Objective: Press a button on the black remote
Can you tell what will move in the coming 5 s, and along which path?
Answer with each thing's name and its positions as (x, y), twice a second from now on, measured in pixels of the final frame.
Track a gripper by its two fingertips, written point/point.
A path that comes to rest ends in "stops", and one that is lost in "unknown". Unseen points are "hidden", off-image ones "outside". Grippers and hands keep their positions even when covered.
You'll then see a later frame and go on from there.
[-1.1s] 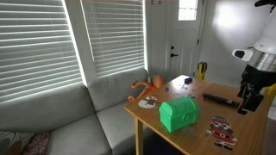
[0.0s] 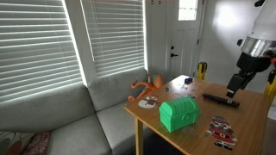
gripper: (241, 89)/(230, 97) (240, 88)/(226, 90) (234, 90)/(227, 90) (225, 91)/(224, 91) (224, 94)/(224, 94) (225, 94)/(224, 94) (223, 94)/(223, 94) (220, 95)/(220, 95) (219, 96)/(219, 96) stops

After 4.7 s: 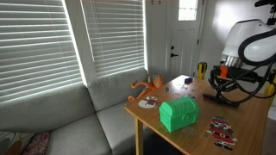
gripper: (218, 96)/(218, 96) (218, 96)/(217, 96) (218, 96)/(218, 96) (218, 96)/(218, 96) (218, 96)/(218, 96) (218, 96)/(218, 96) (218, 96)/(218, 96) (219, 96)/(214, 95) (227, 92)/(212, 89) (237, 85)/(218, 86) (238, 78)/(223, 82)

